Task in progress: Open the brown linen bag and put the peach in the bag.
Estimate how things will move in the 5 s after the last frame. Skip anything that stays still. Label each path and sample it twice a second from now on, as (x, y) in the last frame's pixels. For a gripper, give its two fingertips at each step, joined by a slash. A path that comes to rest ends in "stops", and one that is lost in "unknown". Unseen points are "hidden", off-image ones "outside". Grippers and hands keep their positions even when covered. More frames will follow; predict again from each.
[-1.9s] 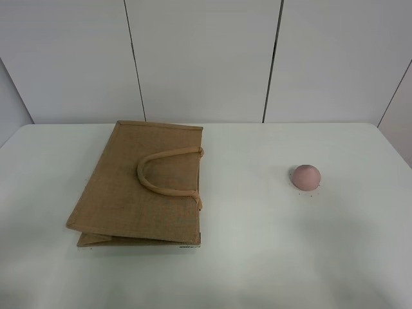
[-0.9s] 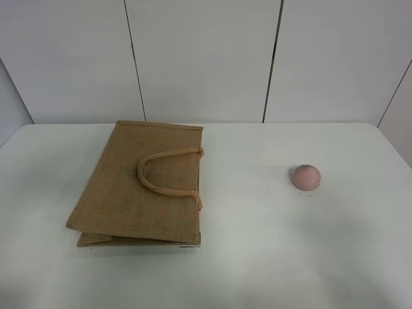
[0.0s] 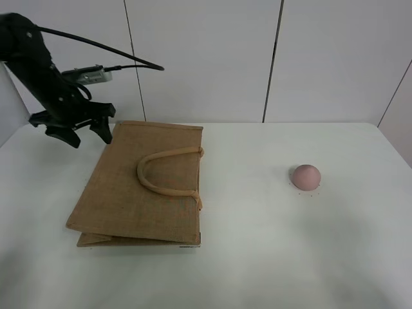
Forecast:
brown linen bag: (143, 185) (143, 185) (143, 187) (144, 184) (145, 182) (148, 175) (153, 162) (155, 158) stops
left gripper: (77, 147)/(109, 144) (124, 171)/(154, 168) (128, 177)/(156, 175) (129, 141)/(149, 140) (131, 106)/(141, 106) (127, 73)/(132, 73) (118, 43)/(123, 44) (115, 33)/(120, 34) stops
right gripper: outside outside outside outside outside outside (377, 188)/(411, 189) (350, 184)/(386, 185) (311, 179)/(348, 178) (289, 180)/(326, 178) (301, 171)/(309, 175)

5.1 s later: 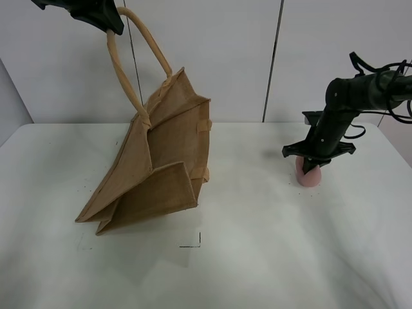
pink peach: (308, 171) (289, 114) (214, 109) (184, 124) (165, 140) hidden (151, 164) stops
left gripper: (115, 33)/(120, 34) (115, 33)/(120, 34) (115, 33)/(120, 34) (115, 37)/(121, 38) (115, 42)/(122, 42) stops
right gripper: (303, 169)/(306, 174) (280, 115)/(283, 120) (205, 109)/(208, 114) (175, 123)/(178, 128) (156, 139)/(160, 144) (156, 147)/(177, 149) (197, 135)/(231, 128) (256, 122)/(293, 118) (298, 119)/(338, 118) (342, 152)/(396, 152) (392, 229)/(411, 229)

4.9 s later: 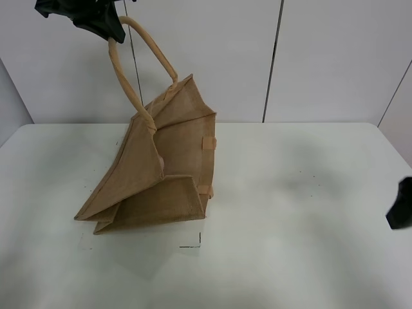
brown linen bag: (158, 164) (158, 164) (159, 168) (160, 173) (160, 178) stops
left gripper: (115, 42)/(122, 42) (115, 43)/(122, 43) (117, 60)/(123, 61) (131, 94)/(137, 94) (147, 130)/(153, 129) (145, 150)/(170, 147) (111, 133)/(144, 135) (83, 131)/(118, 132) (57, 133)/(95, 132) outside outside

